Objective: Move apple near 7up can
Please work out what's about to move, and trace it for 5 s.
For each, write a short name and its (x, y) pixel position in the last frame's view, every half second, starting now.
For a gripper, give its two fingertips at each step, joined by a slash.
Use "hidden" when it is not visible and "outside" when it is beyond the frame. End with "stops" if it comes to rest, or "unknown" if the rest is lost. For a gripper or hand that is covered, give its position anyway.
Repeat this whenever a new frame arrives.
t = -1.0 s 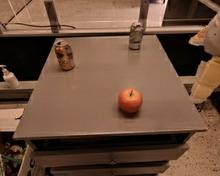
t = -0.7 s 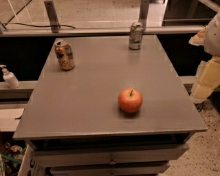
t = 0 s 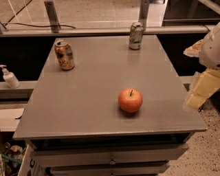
red apple: (130, 100) (130, 100) (130, 100) (130, 100) (130, 100) (130, 100) (132, 96) (135, 90) (138, 84) (137, 80) (137, 70)
robot gripper with yellow fingers: (184, 53)/(186, 109) (168, 60)/(171, 114) (153, 68)/(157, 119) (145, 74)/(150, 122) (138, 76)/(142, 123) (132, 80)/(135, 120) (131, 79)/(133, 113) (132, 76)/(133, 103) (134, 73)/(134, 94) (133, 70)/(133, 91) (134, 60)/(133, 79)

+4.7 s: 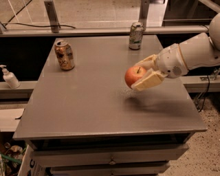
red apple: (136, 77) (137, 66) (139, 56) (141, 48) (143, 43) (145, 43) (145, 45) (144, 48) stops
robot gripper with yellow fingers: (132, 68)/(133, 88) (134, 56)/(133, 75) (136, 47)/(134, 64) (139, 40)/(136, 55) (142, 36)/(137, 49) (144, 36)/(139, 49) (144, 38)/(139, 52) (143, 41)/(138, 54) (144, 39)/(138, 55) (150, 35)/(139, 58) (159, 33)/(145, 59)

